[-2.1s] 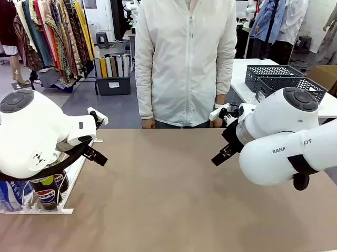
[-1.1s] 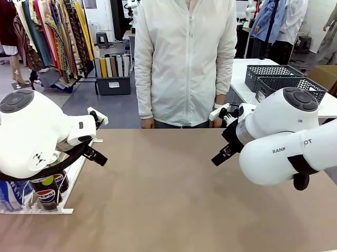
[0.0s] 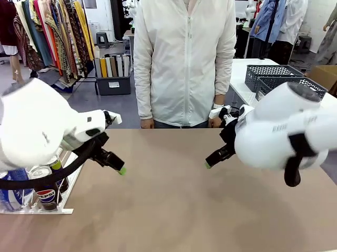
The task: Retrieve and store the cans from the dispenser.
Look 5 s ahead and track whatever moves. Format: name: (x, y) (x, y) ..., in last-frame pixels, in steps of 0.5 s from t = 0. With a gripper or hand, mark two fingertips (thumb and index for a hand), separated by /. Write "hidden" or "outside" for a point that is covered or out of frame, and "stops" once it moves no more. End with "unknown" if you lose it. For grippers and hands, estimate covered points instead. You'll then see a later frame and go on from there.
dark gray plastic basket: (291, 94) (291, 94) (291, 94) (292, 95) (296, 104) (288, 136) (276, 159) stops
hand on the left: (153, 129)/(151, 134) (169, 132)/(166, 137) (199, 127)/(197, 133) (272, 96)/(274, 103) (275, 97)/(282, 103) (251, 111)/(254, 122) (237, 122)/(235, 138) (226, 121)/(221, 141) (168, 130)/(164, 136) (148, 135)/(145, 141) outside
hand on the right: (210, 126)/(212, 130) (218, 124)/(220, 128) (231, 113)/(232, 119) (261, 76)/(258, 87) (268, 85)/(271, 85) (278, 107)/(283, 105) (274, 123)/(281, 121) (262, 122)/(270, 122) (215, 127)/(218, 131) (204, 129)/(207, 134) (204, 132)/(207, 138)
robot's left gripper: (123, 171)/(106, 163) (85, 118)/(70, 129) outside outside outside outside outside outside (2, 180)/outside (17, 183)/outside (18, 185)/outside
robot's right gripper: (228, 158)/(209, 165) (265, 133)/(257, 115) outside outside outside stops

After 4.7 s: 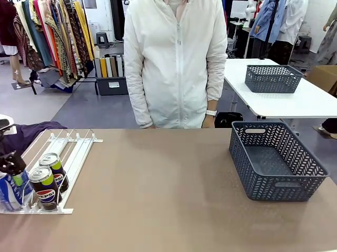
blue Pocari Sweat can: (8, 190) (8, 190) (8, 189) (8, 189) hidden hidden hidden (82, 112) (153, 145) (156, 159) (159, 172)
blue Pocari Sweat can: (17, 176) (17, 176) (17, 176) (15, 179) (8, 191) stops
hand on the left: (156, 134)/(154, 140) outside outside (150, 135)/(146, 141) (155, 136)/(152, 141) (160, 136)/(157, 142) (165, 137)/(162, 142) outside outside outside outside
hand on the right: (203, 130)/(205, 135) (205, 134)/(208, 139) (206, 131)/(209, 136) (207, 128)/(210, 133) (209, 128)/(212, 133) (213, 129)/(217, 134) (217, 130)/(221, 135) (220, 130)/(223, 135) stops
robot's left gripper: (18, 185)/outside (17, 185)/outside (12, 189)/outside (9, 184)/outside outside outside outside (86, 111)/(70, 111) (159, 146)/(144, 142) (165, 170)/(152, 164) (164, 173)/(152, 166)

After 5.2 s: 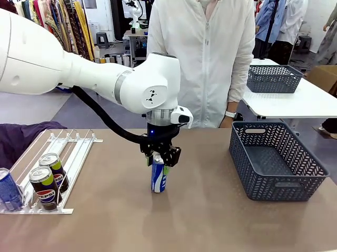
blue Pocari Sweat can: (159, 173) (158, 174) (158, 174) (158, 174) (194, 157) (252, 129) (270, 139) (272, 143) stops
hand on the left: outside (199, 117)/(201, 126) (201, 115)/(201, 124) (180, 149)/(177, 153) (203, 146)/(201, 146) (258, 113)/(261, 110) (277, 125)/(286, 127) (237, 108)/(240, 112) (186, 126)/(183, 132) (179, 132)/(175, 138) (177, 134)/(173, 140)
hand on the right: (220, 130)/(223, 135) (219, 130)/(223, 135) (219, 130)/(223, 135) (221, 129)/(224, 134) (225, 128)/(228, 133) (232, 127)/(235, 132) outside (240, 132)/(243, 138) (243, 133)/(246, 138) (242, 134)/(245, 139) (238, 134)/(241, 139)
robot's left gripper: (165, 173)/(152, 165) (170, 164)/(149, 153) (150, 112)/(125, 111) (41, 70)/(29, 93) outside outside outside outside outside (7, 156)/outside (15, 175)/outside

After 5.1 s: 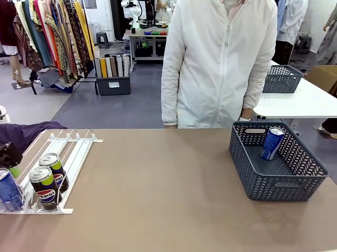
blue Pocari Sweat can: (8, 190) (8, 190) (8, 190) (8, 190) (6, 186) hidden hidden (1, 150) (74, 121) (151, 151) (168, 162)
hand on the right: (237, 134)/(240, 139) (220, 136)/(223, 141) (203, 136)/(206, 141) (205, 133)/(208, 138) (210, 131)/(213, 136) (214, 131)/(217, 136) stops
robot's left gripper: (16, 176)/outside (17, 182)/outside (17, 183)/outside (13, 186)/outside (12, 183)/outside outside outside outside (59, 109)/(39, 111) (164, 147)/(149, 146) (180, 164)/(166, 161)

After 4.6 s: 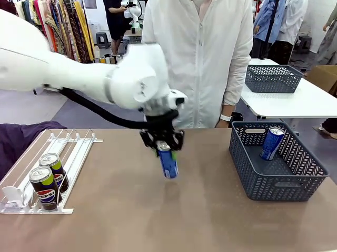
blue Pocari Sweat can: (167, 160) (168, 162) (169, 164) (171, 165) (171, 165) (171, 165) (177, 164) (219, 151) (250, 141) stops
hand on the left: outside outside outside outside (170, 127)/(166, 131) (174, 126)/(170, 133) (184, 145)/(179, 154) (225, 137)/(227, 143) (243, 129)/(249, 132) (215, 131)/(217, 135) (187, 133)/(185, 138)
hand on the right: (215, 132)/(219, 137) (215, 132)/(219, 137) (215, 132)/(219, 138) (216, 133)/(219, 138) (214, 133)/(217, 138) (214, 131)/(217, 136) (215, 129)/(219, 134) (221, 127)/(224, 132) (227, 127)/(230, 132) (232, 129)/(235, 134) (237, 130)/(240, 136)
robot's left gripper: (172, 156)/(158, 154) (179, 163)/(165, 160) (176, 163)/(162, 159) (180, 159)/(159, 152) (181, 142)/(157, 137) (135, 86)/(113, 97) (13, 80)/(9, 109) outside outside outside (27, 137)/(3, 148)

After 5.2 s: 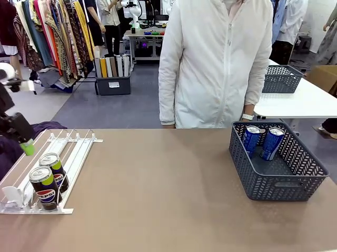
dark gray plastic basket: (277, 161) (277, 159) (277, 156) (280, 146) (291, 109) (296, 95) stops
blue Pocari Sweat can: (272, 143) (271, 141) (269, 138) (270, 130) (275, 104) (283, 92) (286, 90) stops
blue Pocari Sweat can: (250, 142) (250, 139) (250, 137) (253, 129) (271, 99) (278, 89) stops
black Pepsi can: (45, 188) (45, 188) (45, 188) (45, 188) (45, 188) (45, 188) (45, 188) (38, 181) (13, 151) (10, 143) (11, 144)
black Pepsi can: (54, 173) (54, 173) (54, 173) (54, 173) (54, 173) (54, 173) (54, 173) (52, 177) (44, 190) stops
hand on the left: (175, 134)/(172, 139) (197, 130)/(195, 140) (218, 126)/(219, 140) (240, 118)/(244, 135) (269, 99)/(276, 106) (285, 91)/(292, 98) (242, 104)/(242, 111) (158, 134)/(155, 139) (141, 134)/(138, 140) (140, 137)/(137, 142) (147, 137)/(144, 142)
hand on the right: (239, 131)/(242, 137) (249, 127)/(253, 130) (259, 122)/(264, 123) (267, 114)/(272, 112) (263, 89)/(266, 88) (265, 81)/(268, 80) (253, 88)/(254, 96) (213, 126)/(216, 130) (196, 130)/(200, 135) (200, 132)/(203, 137) (205, 129)/(208, 133)
robot's left gripper: (31, 151)/(3, 153) (28, 150)/(1, 152) (44, 158)/(15, 160) (53, 172)/(23, 176) (58, 177)/(28, 180) (59, 180)/(29, 182) (55, 183)/(35, 184) (52, 178)/(32, 179) (17, 140)/outside (11, 128)/outside (13, 129)/outside

